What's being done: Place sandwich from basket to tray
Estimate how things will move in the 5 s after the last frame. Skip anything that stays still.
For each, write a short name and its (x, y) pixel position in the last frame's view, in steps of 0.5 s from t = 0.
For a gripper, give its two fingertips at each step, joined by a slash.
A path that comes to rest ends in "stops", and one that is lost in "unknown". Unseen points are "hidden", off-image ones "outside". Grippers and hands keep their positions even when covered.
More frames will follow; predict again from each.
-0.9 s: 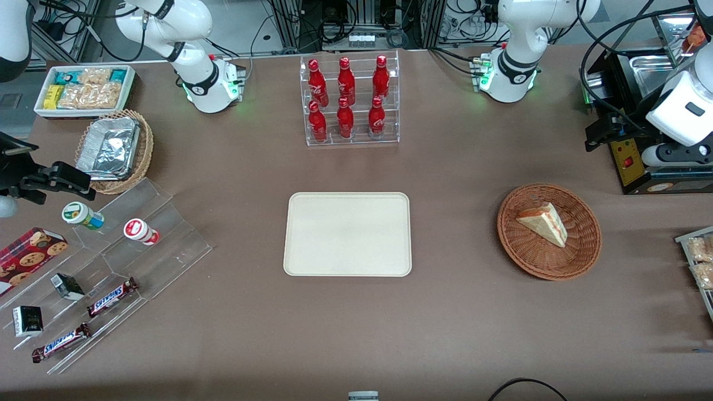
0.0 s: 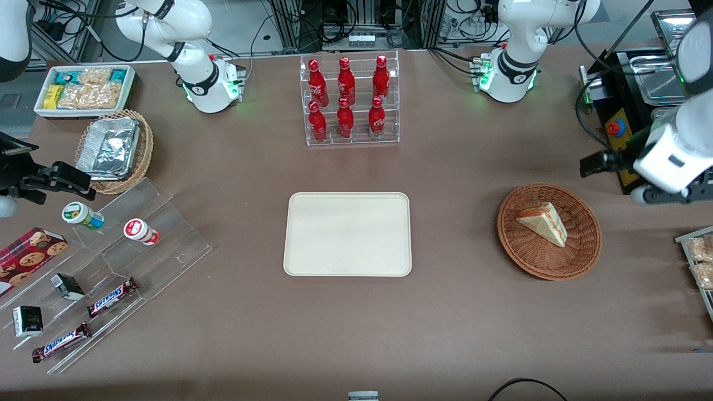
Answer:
triangular sandwich: (544, 224) (544, 224) (544, 224) (544, 224) (544, 224) (544, 224) (503, 232) (458, 241) (410, 242) (388, 237) (383, 239)
gripper: (583, 173)/(627, 169) (565, 217)/(601, 207) (553, 232)/(580, 213) (548, 231)/(566, 209) (539, 232)/(554, 210) (537, 227)/(545, 216) (525, 227)/(532, 221) (459, 232)/(468, 230) (408, 231)/(416, 230) (385, 227)/(395, 227) (379, 233)/(390, 233)

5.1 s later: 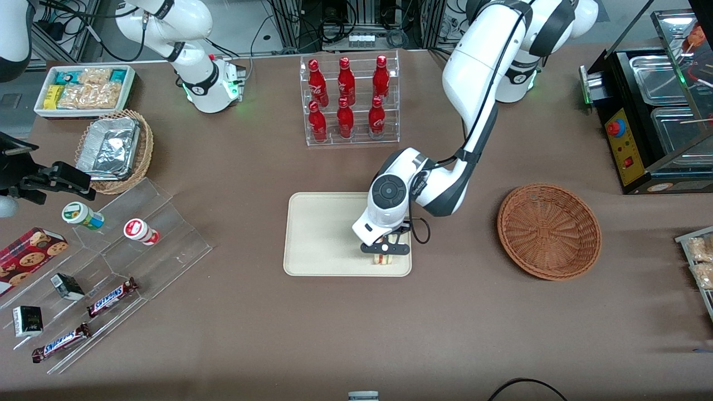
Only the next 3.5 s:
gripper: (379, 233)/(390, 233) (375, 232)/(393, 233) (374, 233)/(406, 233) (433, 226)/(470, 221) (534, 201)/(576, 197) (576, 166)/(622, 159) (596, 147)/(642, 139) (585, 148)/(631, 141)

